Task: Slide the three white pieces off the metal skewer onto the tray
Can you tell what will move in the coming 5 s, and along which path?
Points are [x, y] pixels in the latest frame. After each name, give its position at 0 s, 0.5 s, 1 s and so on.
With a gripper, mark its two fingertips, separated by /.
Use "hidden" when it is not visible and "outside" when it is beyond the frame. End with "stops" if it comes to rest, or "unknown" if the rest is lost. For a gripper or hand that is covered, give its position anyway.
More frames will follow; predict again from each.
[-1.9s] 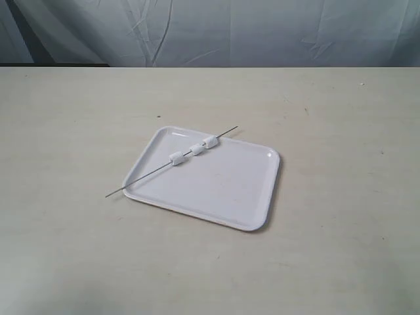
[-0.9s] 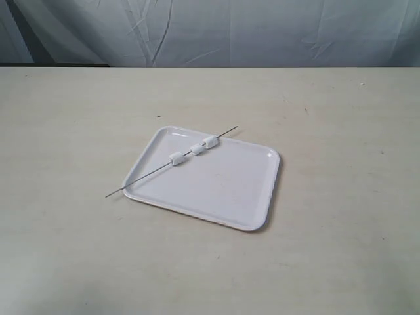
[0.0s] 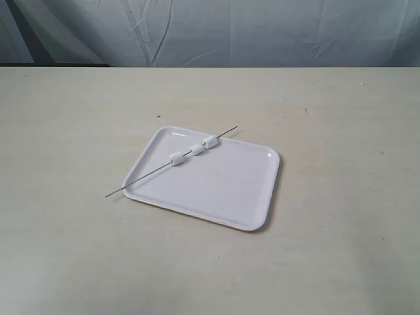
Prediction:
thin metal skewer: [172, 161] [172, 161] [172, 161] [172, 161] [172, 161] [172, 161] [172, 161] [172, 161] [176, 159] [180, 151] [179, 145]
white marshmallow-like piece: [211, 142] [211, 142] [211, 142] [211, 142] [211, 142] [211, 142] [211, 142] [211, 142] [214, 141] [220, 131] [223, 121]
white marshmallow-like piece: [197, 149] [197, 149] [197, 149] [197, 149] [197, 149] [197, 149] [197, 149] [197, 149] [201, 147] [207, 138] [209, 129]
white marshmallow-like piece: [177, 158] [177, 158] [177, 158] [177, 158] [177, 158] [177, 158] [177, 158] [177, 158] [182, 156] [187, 147] [187, 139]
robot's left gripper: outside outside outside outside [112, 121]/[119, 130] [138, 145]/[146, 154] [140, 167]/[150, 178] [143, 171]/[148, 178] [146, 178]/[147, 178] [159, 156]/[160, 157] [150, 169]/[150, 170]
robot's right gripper: outside outside outside outside [352, 83]/[352, 83] [336, 124]/[336, 124] [330, 129]/[338, 127] [324, 129]/[338, 125] [320, 125]/[335, 122] [296, 117]/[310, 118] [241, 116]/[258, 131]

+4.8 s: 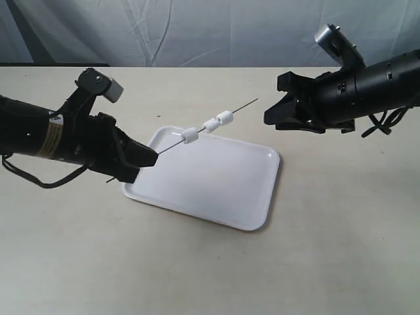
thin metal skewer: [182, 140] [175, 151] [169, 161] [167, 165] [159, 172] [153, 179] [148, 187] [145, 182] [143, 177] [150, 171] [152, 171]
white marshmallow-like piece: [225, 117] [220, 127] [216, 135] [216, 137] [206, 128] [205, 104] [221, 80] [218, 133] [199, 174] [195, 174] [195, 174]
white marshmallow-like piece: [211, 125] [206, 134] [203, 142] [202, 144] [190, 141] [178, 144] [169, 153] [166, 150] [162, 146] [168, 139] [184, 129]
white marshmallow-like piece: [190, 135] [184, 145] [179, 153] [178, 157] [169, 160] [160, 167] [152, 178] [149, 174] [148, 169] [154, 162] [155, 162]
robot's left gripper: [155, 158]/[156, 159] [140, 171]/[140, 172] [141, 177]/[142, 178] [140, 185]/[141, 185] [135, 199]/[136, 200] [132, 221]/[132, 221] [128, 234]/[129, 234] [124, 216]/[125, 217] [119, 215]/[120, 216] [135, 209]/[136, 209] [141, 207]/[142, 207]
robot's right gripper: [262, 119]/[273, 125] [202, 133]/[219, 150] [202, 131]/[221, 147] [207, 134]/[217, 143] [203, 131]/[207, 135] [196, 103]/[200, 106] [224, 63]/[228, 66] [221, 135]/[227, 137] [193, 161]/[206, 165] [169, 136]/[185, 148] [168, 131]/[179, 139]

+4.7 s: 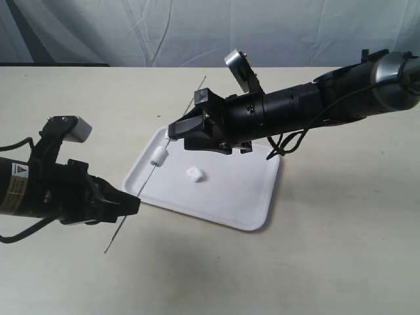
thin metal skewer: [155, 165] [150, 175] [145, 184] [144, 177] [149, 172] [168, 158] [176, 152] [169, 160] [155, 197] [146, 199] [147, 189]
white marshmallow-like piece: [173, 133] [190, 126] [208, 120] [219, 145] [208, 178] stops
white marshmallow-like piece: [159, 156] [153, 167] [148, 177] [146, 170] [151, 166] [170, 152] [176, 146] [172, 127] [170, 90] [189, 103] [221, 176]
robot's left gripper: [138, 205]/[139, 205] [141, 207]/[142, 208] [132, 253]/[133, 253] [135, 218]/[136, 218] [138, 221]/[139, 222] [159, 201]/[160, 202] [169, 198]/[170, 198] [168, 205]/[169, 205] [157, 253]/[158, 254] [141, 247]/[142, 247] [138, 243]/[139, 243]
robot's right gripper: [167, 133]/[183, 145] [170, 131]/[177, 136] [176, 87]/[183, 93] [211, 149]/[220, 152] [191, 157]/[207, 163] [173, 147]/[185, 156] [173, 142]/[180, 148] [169, 127]/[174, 132] [163, 72]/[169, 77] [191, 113]/[198, 114] [212, 178]/[230, 178]

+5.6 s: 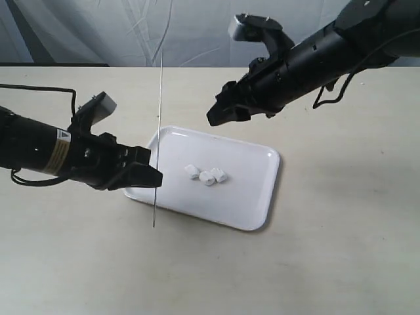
thin metal skewer: [158, 138] [180, 184] [197, 184] stops
white marshmallow-like piece: [192, 172] [192, 172] [204, 167] stops
robot's left gripper: [161, 183]/[162, 183] [165, 207]/[170, 205] [72, 80]/[76, 81] outside [28, 134]/[40, 148] [65, 204]/[74, 216] [71, 214]/[79, 227] outside outside outside outside
robot's right gripper: [208, 121]/[232, 114] [206, 101]/[231, 94] outside outside outside outside outside outside outside outside outside

